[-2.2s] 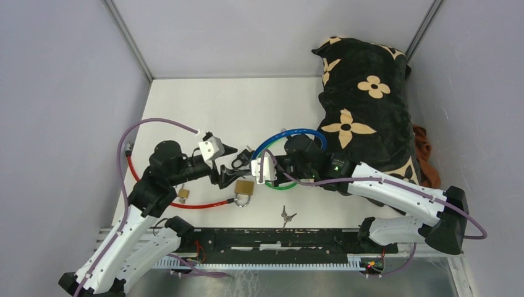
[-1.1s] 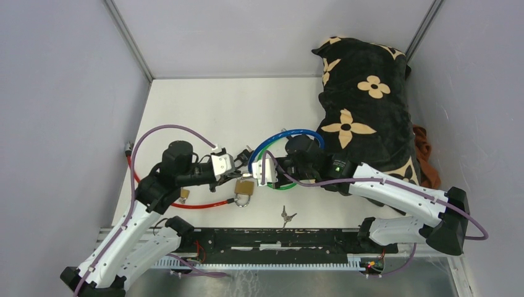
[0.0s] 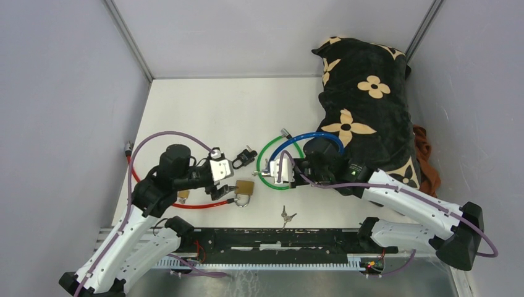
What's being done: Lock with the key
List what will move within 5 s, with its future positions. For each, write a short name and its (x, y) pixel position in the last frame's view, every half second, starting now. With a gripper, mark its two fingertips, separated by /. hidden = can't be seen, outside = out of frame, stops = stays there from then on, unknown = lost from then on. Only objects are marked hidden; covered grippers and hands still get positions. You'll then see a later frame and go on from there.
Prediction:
blue cable lock: (305, 153) (297, 156) (286, 166) (277, 171) (269, 174) (270, 173) (270, 173) (259, 165) (246, 156) (233, 147) (220, 138)
small silver keys: (257, 173) (250, 183) (246, 201) (241, 207) (236, 212) (236, 206) (237, 206) hidden hidden hidden hidden
robot's left gripper: (233, 164)/(239, 186) (246, 167)/(250, 184) (241, 149)/(243, 172) (253, 155)/(249, 164) (246, 148)/(245, 158) (243, 143)/(249, 162) (254, 144)/(260, 156) (255, 160)/(256, 162) (239, 143)/(240, 144) (213, 133)/(213, 133) (212, 132)/(213, 132)
robot's right gripper: (282, 174)/(282, 171) (276, 177)/(275, 175) (271, 191)/(271, 188) (262, 202)/(261, 200) (258, 198)/(257, 196) (260, 192)/(259, 190) (259, 191)/(258, 188) (255, 189)/(254, 187) (254, 190)/(248, 172) (229, 171)/(237, 155) (222, 160)/(224, 158)

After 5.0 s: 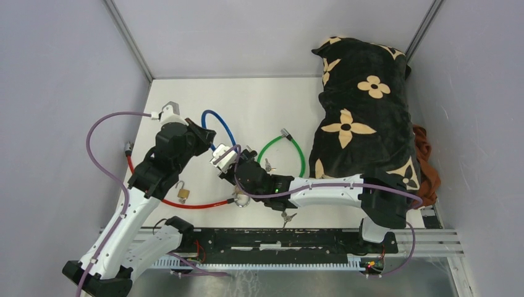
blue cable lock: (219, 137) (229, 145) (240, 168) (235, 177) (227, 180) (224, 179) (221, 178) (226, 179) (229, 181) (218, 182) (217, 179)
small silver keys: hidden (252, 178) (287, 194) (282, 194) (266, 197) (266, 196) (266, 195) (275, 195) (282, 195) hidden (267, 189)
robot's left gripper: (212, 132)/(212, 132) (208, 141)/(228, 142) (224, 147)/(230, 177) (234, 170)/(233, 181) (229, 176)/(229, 178) (228, 177)/(228, 178) (227, 176)/(227, 178) stops
robot's right gripper: (224, 158)/(224, 158) (246, 161)/(247, 159) (257, 180)/(257, 178) (249, 187)/(249, 185) (262, 191)/(261, 173) (266, 194)/(266, 183) (263, 190)/(263, 190) (273, 188)/(273, 188) (275, 193)/(277, 185) (246, 198)/(248, 176) (232, 181)/(232, 180)

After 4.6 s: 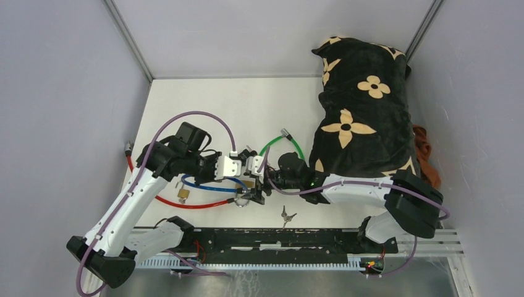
blue cable lock: (215, 182) (219, 177) (236, 131) (227, 134) (212, 139) (200, 141) (194, 143) (194, 148) (192, 145) stops
small silver keys: hidden (267, 189) (277, 158) (273, 162) (264, 165) (254, 166) (247, 165) (245, 166) (244, 164) (244, 162) (251, 162)
robot's left gripper: (222, 178)/(222, 180) (226, 162)/(231, 185) (219, 135)/(235, 153) (239, 147)/(245, 166) (235, 157)/(235, 159) (227, 152)/(228, 155) (224, 151)/(224, 152) (219, 151)/(220, 153) stops
robot's right gripper: (241, 197)/(243, 175) (237, 173)/(237, 171) (259, 134)/(259, 132) (259, 135)/(259, 132) (232, 144)/(232, 142) (225, 141)/(226, 139) (224, 153)/(225, 130) (244, 161)/(242, 144) (246, 169)/(244, 150) (241, 168)/(241, 161) (239, 160)/(239, 160)

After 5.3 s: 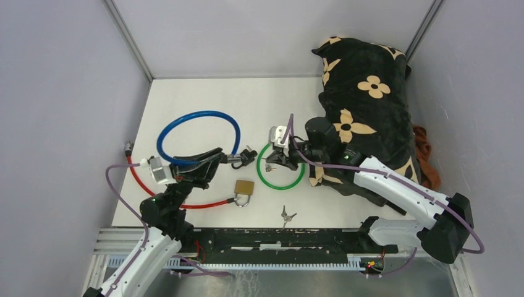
blue cable lock: (199, 138) (191, 121) (200, 138) (200, 153) stops
red cable lock: (169, 192) (169, 192) (169, 192) (169, 192) (169, 192) (169, 192) (169, 192) (169, 192) (173, 190) (181, 185) (189, 180)
small silver keys: (267, 160) (277, 162) (267, 162) (230, 161) (211, 157) (207, 158) (208, 158) (208, 158) (208, 158) hidden hidden
robot's left gripper: (220, 149)/(221, 150) (213, 135)/(214, 136) (212, 154)/(213, 153) (201, 176)/(213, 161) (187, 178)/(199, 160) (184, 174)/(197, 157) (153, 147)/(171, 135) (151, 146)/(170, 135) (162, 136)/(190, 142) (200, 171)/(207, 193) (215, 185)/(215, 205)
robot's right gripper: (266, 160)/(266, 160) (280, 163)/(280, 163) (270, 166)/(270, 166) (235, 162)/(235, 162) (209, 155)/(209, 154) (214, 157)/(217, 150) (222, 206)/(221, 190) (222, 204)/(222, 201) (221, 201)/(221, 201) (242, 197)/(242, 197) (240, 191)/(240, 191)

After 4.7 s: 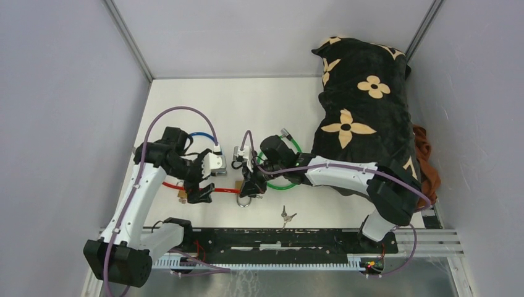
red cable lock: (185, 183) (192, 178) (196, 176) (201, 166) (207, 153) (212, 153) (217, 159) (222, 156) (232, 149) (233, 149) (237, 148)
robot's left gripper: (210, 177)/(212, 200) (218, 185)/(218, 187) (223, 184)/(223, 186) (224, 171)/(227, 182) (199, 126)/(214, 124) (215, 156)/(224, 140) (220, 149)/(221, 148) (220, 144)/(222, 146) (220, 156)/(221, 158) (221, 156)/(222, 158) (225, 161)/(226, 163)
robot's right gripper: (240, 193)/(240, 193) (245, 183)/(245, 182) (238, 175)/(239, 161) (249, 173)/(249, 170) (253, 157)/(254, 154) (246, 166)/(247, 163) (243, 179)/(246, 166) (270, 163)/(279, 136) (276, 167)/(281, 140) (276, 168)/(281, 143) (273, 153)/(277, 142)

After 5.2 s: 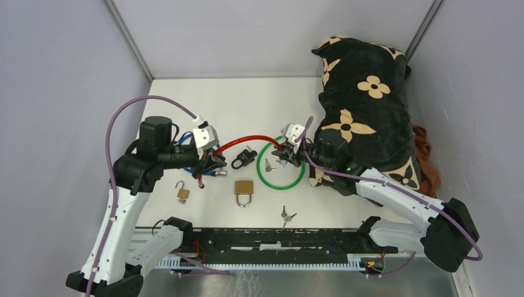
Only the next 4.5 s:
red cable lock: (238, 148) (242, 152) (246, 156) (252, 171) (250, 193) (258, 212) (254, 210) (254, 188) (256, 157) (253, 143)
robot's left gripper: (226, 161)/(227, 163) (237, 163)/(237, 165) (240, 158)/(240, 160) (236, 164)/(236, 166) (237, 179)/(237, 181) (240, 181)/(240, 184) (240, 180)/(240, 183) (233, 159)/(236, 190) (225, 152)/(236, 171) (236, 163)/(244, 186)
robot's right gripper: (273, 150)/(273, 149) (270, 180)/(269, 177) (266, 179)/(263, 171) (290, 190)/(283, 164) (288, 169)/(291, 140) (236, 189)/(230, 164) (216, 177)/(215, 176) (245, 129)/(246, 129) (284, 105)/(284, 105) (290, 104)/(291, 104)

